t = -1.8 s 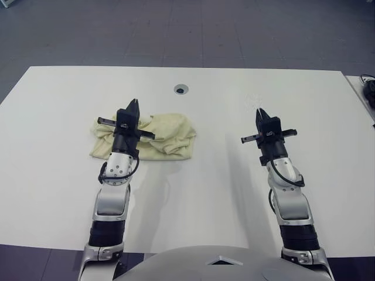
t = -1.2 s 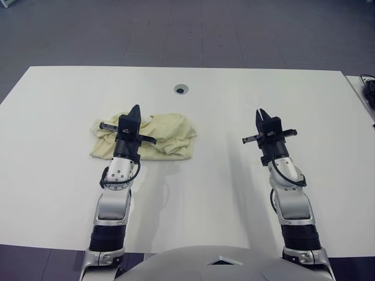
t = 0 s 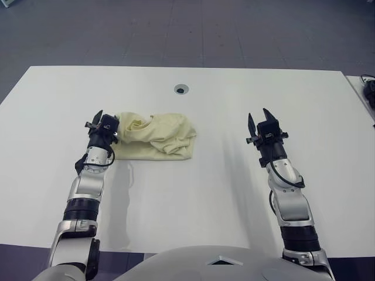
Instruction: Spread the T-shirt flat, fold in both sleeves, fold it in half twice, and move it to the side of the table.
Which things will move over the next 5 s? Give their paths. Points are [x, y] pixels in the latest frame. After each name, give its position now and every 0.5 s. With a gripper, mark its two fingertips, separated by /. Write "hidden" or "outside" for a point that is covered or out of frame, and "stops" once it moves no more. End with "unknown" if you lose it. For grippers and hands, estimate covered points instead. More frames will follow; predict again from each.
pale yellow T-shirt: [146, 138] [195, 160] [214, 174] [214, 174] [214, 174] [211, 140] [209, 163] [208, 149] [204, 173] [201, 183] [200, 183]
left gripper: [102, 110]/[116, 117] [160, 119]/[173, 140] [184, 117]/[196, 144] [188, 115]/[199, 142] [186, 114]/[197, 141] [142, 101]/[166, 122] [134, 75]/[159, 106] [186, 97]/[192, 128] [183, 137]/[184, 170] [186, 153]/[185, 182] [191, 151]/[192, 172]
right gripper: [250, 113]/[263, 108] [247, 119]/[273, 107] [230, 149]/[243, 128] [223, 153]/[226, 143] [221, 146]/[221, 144] [243, 78]/[245, 76] [239, 207]/[239, 203] [251, 156]/[251, 153] [247, 137]/[247, 135] [240, 131]/[241, 128] [231, 132]/[232, 129]

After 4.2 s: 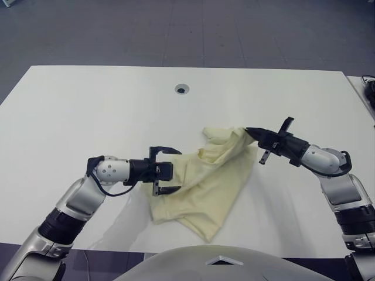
pale yellow T-shirt: [202, 182] [201, 183] [200, 184] [199, 184] [198, 176] [195, 109] [195, 111] [196, 134] [198, 164] [199, 178] [199, 178]
left gripper: [182, 153]/[181, 187] [188, 152]/[188, 178] [194, 151]/[194, 169] [199, 150]/[201, 159] [183, 133]/[186, 137] [161, 63]/[162, 66] [157, 94]/[158, 96] [159, 153]/[159, 155] [159, 196]/[157, 200] [165, 178]/[163, 194] [167, 161]/[164, 191]
right gripper: [245, 130]/[246, 128] [236, 131]/[237, 129] [227, 133]/[228, 130] [219, 134]/[219, 131] [231, 121]/[232, 118] [243, 68]/[245, 65] [244, 97]/[245, 94] [242, 148]/[242, 146] [246, 194]/[245, 188] [239, 155]/[245, 141] [225, 125]/[235, 102]

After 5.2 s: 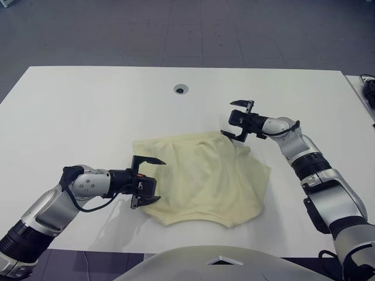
pale yellow T-shirt: [199, 178] [204, 177] [207, 177] [207, 177] [208, 172] [200, 170] [200, 170] [202, 170] [204, 164] [206, 158] [206, 157]
left gripper: [166, 164]/[161, 197] [171, 137]/[175, 173] [172, 104]/[185, 141] [172, 104]/[183, 131] [165, 92]/[169, 121] [151, 87]/[155, 117] [170, 32]/[175, 71] [149, 115]/[162, 145] [138, 130]/[147, 160] [128, 143]/[136, 173] [121, 148]/[138, 174]
right gripper: [220, 130]/[230, 103] [235, 99]/[255, 72] [248, 81]/[278, 52] [258, 169]/[280, 140] [280, 181]/[296, 152] [277, 186]/[294, 157] [229, 112]/[249, 89] [228, 114]/[249, 98] [233, 112]/[256, 96] [242, 114]/[266, 99] [260, 132]/[289, 123]

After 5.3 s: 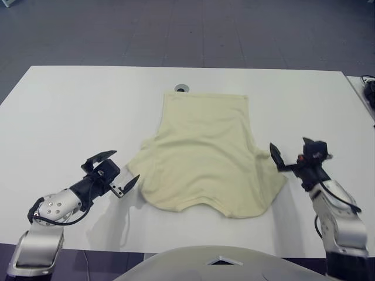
pale yellow T-shirt: [206, 156] [206, 156] [206, 156] [206, 156] [207, 156] [204, 155] [204, 155] [204, 155] [203, 147] stops
left gripper: [117, 151]/[140, 174] [119, 164]/[139, 172] [127, 162]/[141, 166] [136, 160]/[142, 160] [171, 172]/[173, 174] [161, 141]/[172, 153] [139, 144]/[156, 168] [142, 154]/[156, 182] [151, 146]/[161, 174] [149, 143]/[160, 171] [145, 147]/[156, 177]
right gripper: [271, 142]/[303, 138] [278, 174]/[298, 173] [276, 176]/[288, 176] [275, 178]/[278, 178] [253, 166]/[256, 165] [229, 170]/[232, 168] [224, 174]/[232, 167] [240, 182]/[256, 166] [239, 175]/[258, 154] [240, 176]/[263, 156] [252, 182]/[277, 157]

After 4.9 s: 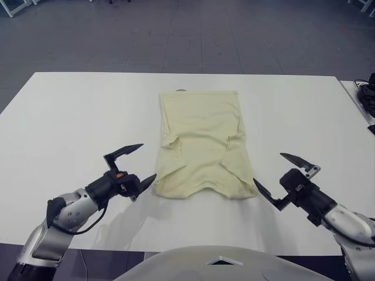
left gripper: [144, 144]/[156, 174] [150, 161]/[155, 190] [159, 163]/[159, 190] [163, 179]/[160, 190] [162, 186]/[160, 191] [163, 181]/[160, 192] [164, 175]/[160, 193] [167, 181]/[162, 190] [172, 170]/[170, 174] [175, 159]/[173, 164] [175, 161]/[172, 166]
right gripper: [253, 178]/[279, 153] [248, 197]/[266, 169] [244, 188]/[259, 169] [247, 193]/[267, 169] [247, 200]/[267, 174] [246, 203]/[265, 177] [245, 203]/[265, 176] [244, 201]/[263, 173] [243, 200]/[260, 171] [241, 200]/[256, 175] [243, 194]/[254, 177]

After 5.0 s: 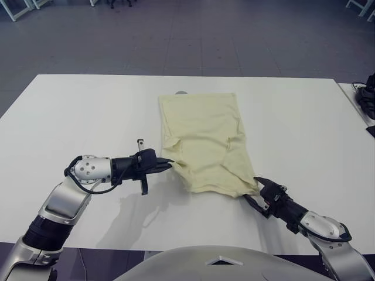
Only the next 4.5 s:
pale yellow T-shirt: [206, 144] [205, 145] [204, 158] [203, 171] [204, 167] [205, 163] [205, 157] stops
left gripper: [175, 161]/[172, 166] [170, 169]/[167, 174] [162, 184]/[158, 188] [154, 198]/[150, 202] [157, 163]/[157, 169] [160, 135]/[162, 141] [158, 129]/[162, 135] [158, 122]/[167, 129] [164, 108]/[177, 122] [168, 132]/[175, 142]
right gripper: [243, 194]/[254, 177] [249, 193]/[255, 186] [255, 204]/[259, 197] [262, 215]/[264, 208] [252, 174]/[255, 167] [245, 139]/[247, 133] [244, 129]/[248, 124] [241, 125]/[246, 121] [232, 124]/[239, 119] [241, 139]/[244, 136]

